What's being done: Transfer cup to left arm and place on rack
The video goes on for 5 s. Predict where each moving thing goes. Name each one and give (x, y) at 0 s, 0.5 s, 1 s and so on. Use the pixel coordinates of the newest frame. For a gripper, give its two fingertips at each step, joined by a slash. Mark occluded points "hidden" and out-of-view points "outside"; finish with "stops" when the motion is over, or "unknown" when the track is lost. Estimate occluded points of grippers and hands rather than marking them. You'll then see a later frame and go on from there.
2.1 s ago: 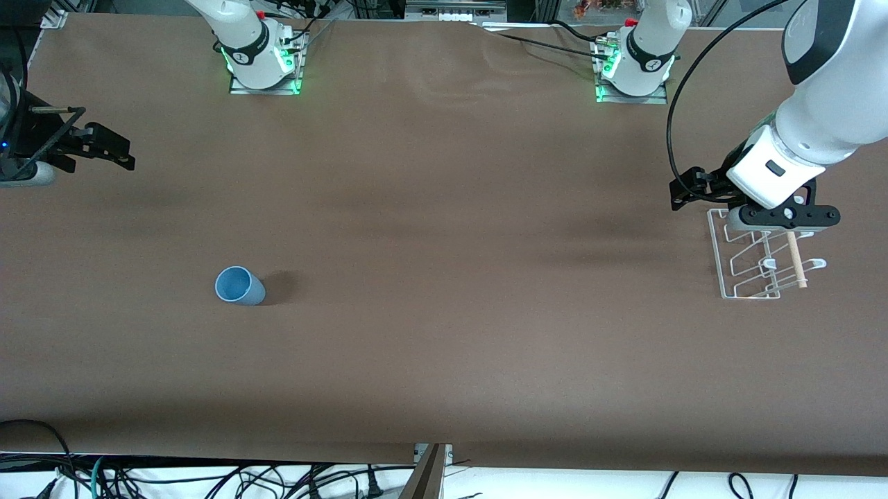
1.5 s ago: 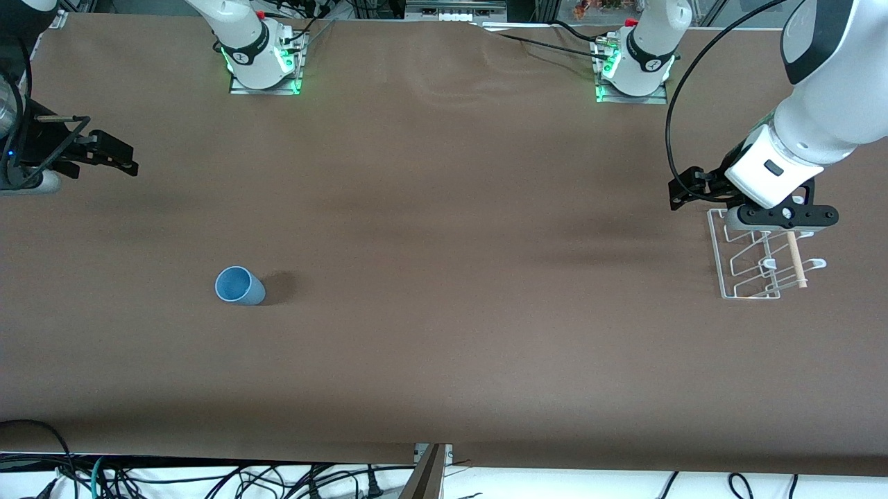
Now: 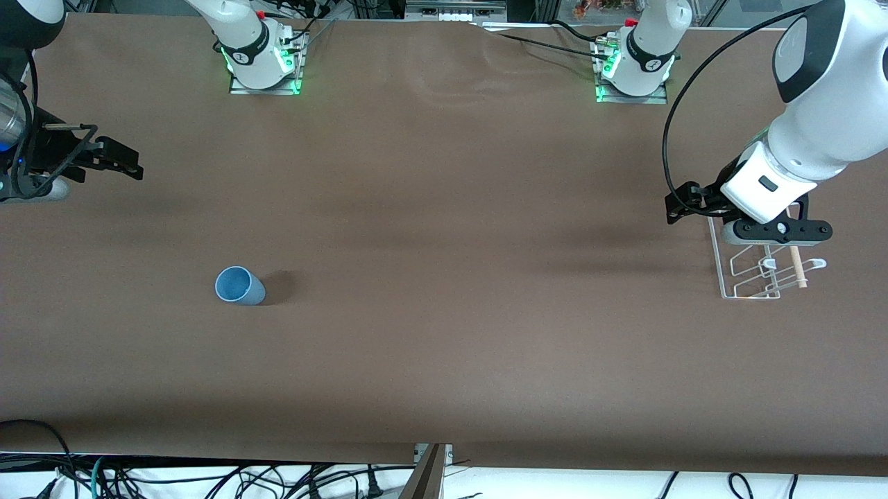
blue cup: (240, 286) (240, 286) (240, 286) (240, 286) (240, 286) (240, 286) (244, 286) (288, 275) (382, 245) (465, 220) (487, 221)
robot's left gripper: (670, 218)/(721, 219) (673, 220)/(725, 221) (680, 220)/(733, 223) (685, 218)/(739, 221) (685, 216)/(740, 218) (685, 215)/(740, 218) (686, 213)/(740, 216) (686, 213)/(740, 215) (650, 195)/(702, 202) (605, 184)/(642, 215) (575, 180)/(589, 226)
robot's right gripper: (86, 177)/(139, 175) (91, 182)/(143, 180) (119, 218)/(167, 215) (155, 266)/(198, 261) (187, 292)/(227, 287) (205, 293)/(233, 289) (228, 291)/(230, 291) (264, 275)/(265, 275) (369, 242)/(370, 243) (454, 215)/(456, 216) (475, 212)/(476, 213)

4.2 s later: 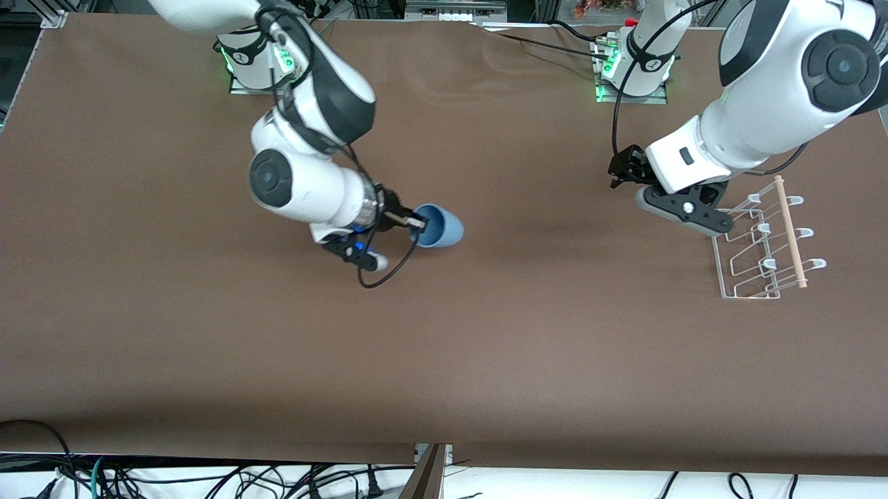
blue cup: (437, 226) (480, 219) (493, 220) (504, 213) (510, 209) (509, 207) (520, 199) (559, 196) (635, 200) (727, 179) (748, 178)
robot's left gripper: (617, 183)/(664, 202) (591, 185)/(617, 225) (563, 178)/(568, 227) (532, 188)/(528, 236) (516, 196)/(514, 234) (515, 196)/(512, 232) (517, 194)/(514, 230) (573, 180)/(569, 215) (644, 198)/(643, 232) (721, 160)/(734, 193) (766, 156)/(787, 185)
robot's right gripper: (420, 222)/(421, 223) (467, 210)/(468, 211) (480, 215)/(481, 216) (495, 203)/(496, 204) (497, 199)/(499, 201) (494, 200)/(500, 205) (448, 196)/(477, 220) (301, 207)/(334, 230) (198, 216)/(230, 237) (154, 208)/(192, 226) (141, 197)/(185, 206)

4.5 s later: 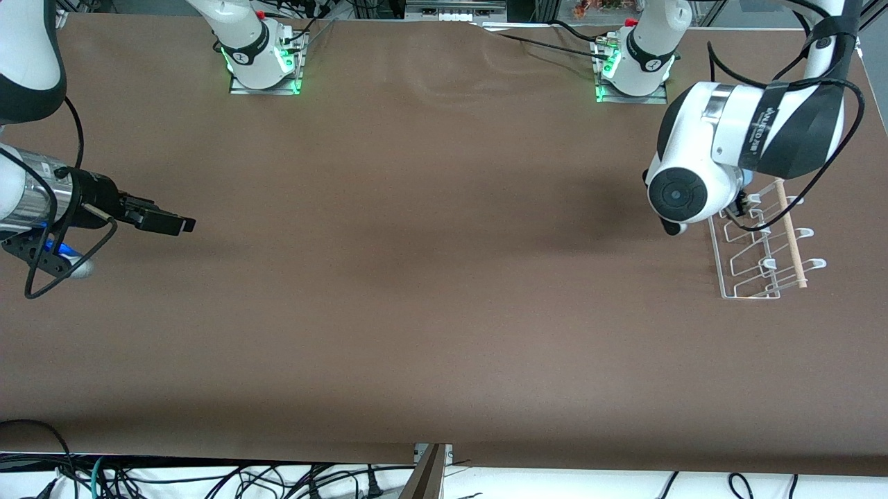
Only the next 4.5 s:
blue cup: (733, 177) (749, 178) (765, 179) hidden hidden hidden hidden hidden hidden (737, 211)
robot's left gripper: (724, 158)/(739, 191) (767, 157)/(788, 185) (768, 160)/(790, 187) (771, 167)/(792, 192) (770, 171)/(791, 196) (767, 169)/(795, 201) (738, 170)/(778, 196) (700, 178)/(751, 193) (701, 169)/(757, 185) (704, 167)/(758, 176)
robot's right gripper: (153, 208)/(191, 225) (141, 196)/(185, 205) (123, 186)/(171, 184) (114, 186)/(163, 183) (92, 183)/(142, 180) (82, 179)/(136, 175) (83, 180)/(138, 174) (95, 181)/(151, 174) stops

